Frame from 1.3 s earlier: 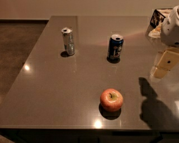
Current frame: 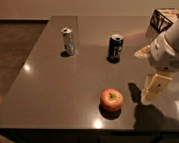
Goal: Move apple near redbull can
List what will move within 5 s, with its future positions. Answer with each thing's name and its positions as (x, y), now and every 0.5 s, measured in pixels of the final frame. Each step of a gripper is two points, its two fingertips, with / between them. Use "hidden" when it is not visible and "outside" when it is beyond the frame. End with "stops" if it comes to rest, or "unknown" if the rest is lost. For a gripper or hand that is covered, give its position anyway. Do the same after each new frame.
red apple: (112, 100) (112, 100) (112, 100) (112, 100) (112, 100) (107, 95) (98, 84) (92, 72) (88, 63) (83, 56) (81, 52)
robot gripper: (135, 55)/(144, 103) (120, 65)/(130, 113) (109, 71)/(121, 121) (102, 77)/(115, 125) (100, 88)/(108, 116) (96, 84)/(102, 109) (89, 73)/(91, 95) (86, 61)/(84, 80) (82, 53)/(78, 68) (77, 48)/(73, 59) (74, 44)/(70, 55)

